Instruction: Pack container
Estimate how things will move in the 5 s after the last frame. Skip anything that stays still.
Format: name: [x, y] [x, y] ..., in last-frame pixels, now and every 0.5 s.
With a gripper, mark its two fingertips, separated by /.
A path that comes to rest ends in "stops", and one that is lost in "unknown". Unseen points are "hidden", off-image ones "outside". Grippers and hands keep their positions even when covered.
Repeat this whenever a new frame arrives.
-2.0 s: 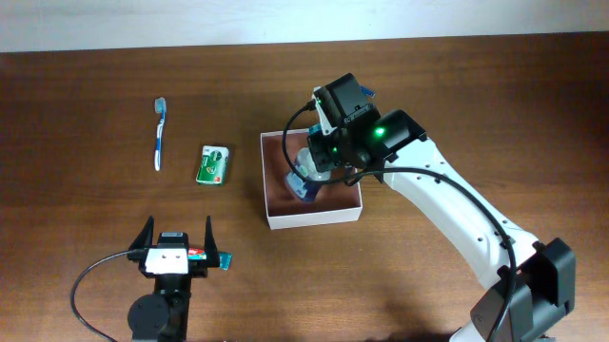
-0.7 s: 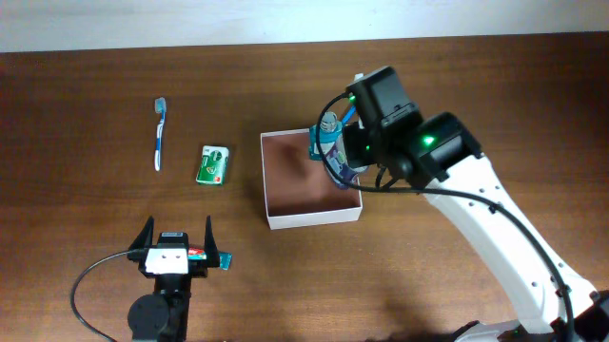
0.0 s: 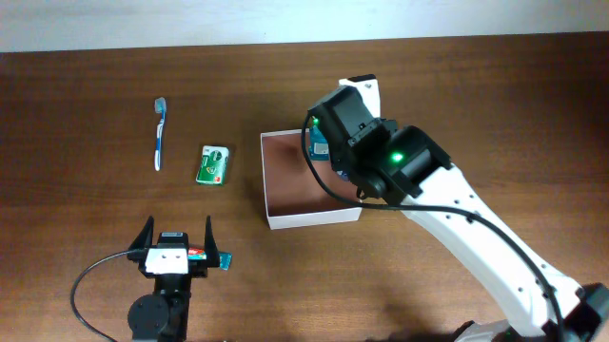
robot's right gripper: [355, 132]/[364, 131] [336, 142]/[345, 140] [328, 145]/[337, 143] [334, 144]/[342, 143] [334, 142]/[342, 140] [341, 138]/[349, 137] [338, 141]/[347, 139] [331, 144]/[349, 141] [325, 146]/[352, 141] [334, 140]/[366, 135] [367, 127]/[421, 127]

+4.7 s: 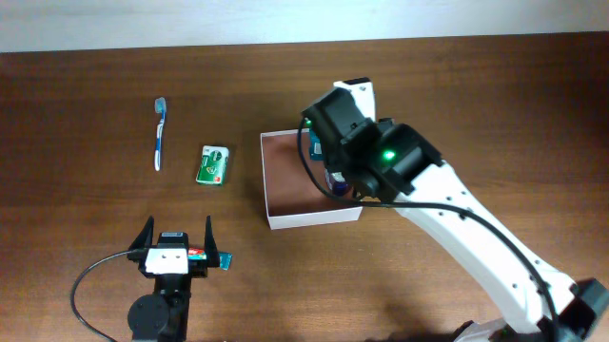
robot's right gripper: [339, 137]/[377, 132] [380, 123]/[433, 126] [420, 103]/[470, 115] [406, 85]/[441, 94] [389, 80]/[392, 81] [375, 65]/[375, 65] [361, 71]/[361, 71] [342, 87]/[342, 87] [349, 96]/[349, 96] [353, 101]/[353, 101] [356, 103]/[357, 103]

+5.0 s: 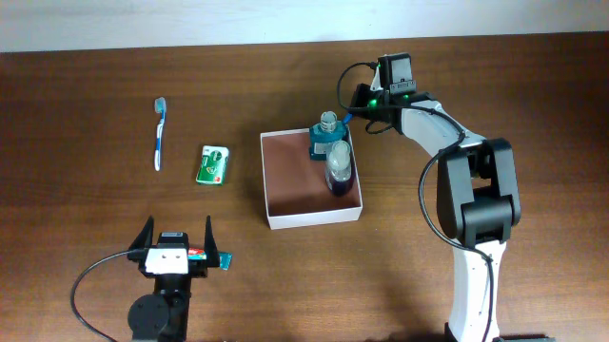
blue disposable razor: [356, 105] [365, 112] [372, 120] [384, 129] [388, 133] stops
robot's right gripper: [356, 103]/[357, 103] [366, 106]/[366, 106] [376, 118]/[376, 118] [397, 134]/[397, 134] [411, 135]/[412, 135] [410, 125]/[415, 124] [397, 133]/[421, 120] [394, 149]/[413, 130] [393, 140]/[407, 124] [384, 139]/[396, 123] [382, 143]/[393, 127]

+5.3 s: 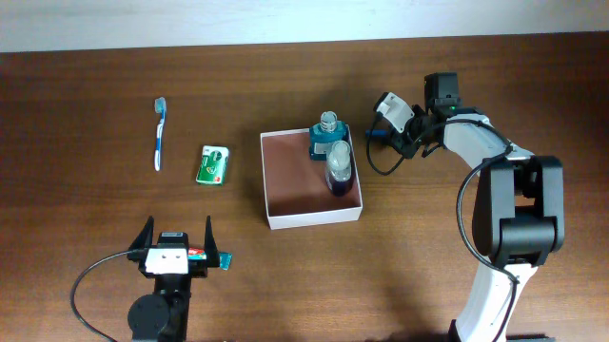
blue disposable razor: [386, 134] [386, 134] [387, 139] [386, 143] [385, 147] [385, 149] [391, 146] [394, 145] [399, 143] [407, 141] [408, 145]
robot's right gripper: [384, 139]/[390, 131] [390, 140]/[397, 131] [390, 144]/[398, 136] [388, 147]/[400, 141] [378, 152]/[392, 151] [381, 153]/[395, 151] [396, 150]/[405, 147] [400, 149]/[403, 147] [399, 150]/[399, 149] [407, 132]/[407, 132] [414, 156]/[414, 156]

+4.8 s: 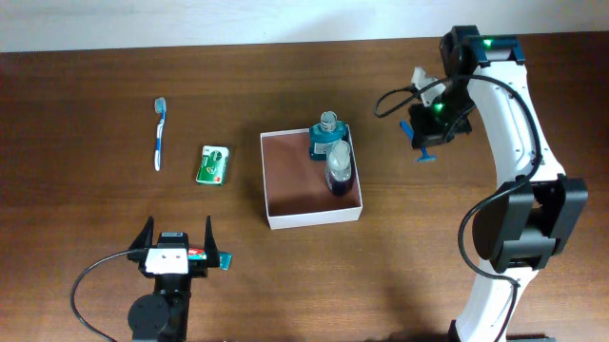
blue disposable razor: [416, 143] [396, 148] [375, 153] [355, 158] hidden hidden hidden hidden [282, 188] hidden [281, 192]
robot's right gripper: [415, 147]/[415, 147] [401, 165]/[401, 165] [378, 169]/[378, 168] [358, 164]/[358, 164] [298, 171]/[298, 171] [295, 167]/[295, 167] [288, 176]/[289, 176] [281, 181]/[281, 181] [278, 187]/[279, 187] [276, 190]/[284, 188] [279, 171]/[288, 168]

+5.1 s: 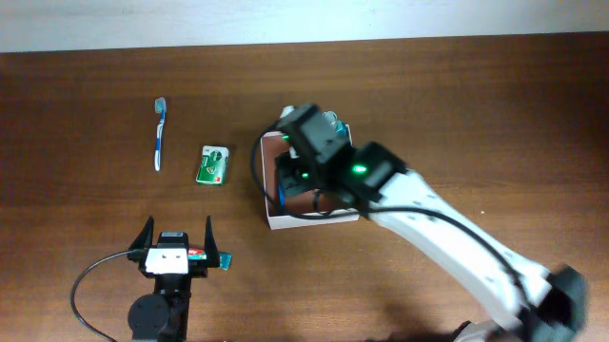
robot's left gripper: [154, 217]/[207, 217] [154, 217]/[207, 217] [154, 217]/[207, 217] [154, 217]/[207, 217] [154, 217]/[207, 217] [152, 214]/[205, 214] [161, 203]/[216, 211] [170, 149]/[221, 157] [186, 154]/[231, 160] [192, 150]/[235, 155] [188, 158]/[230, 161]
robot's right gripper: [287, 164]/[296, 162] [420, 135]/[432, 136] [440, 129]/[492, 139] stops

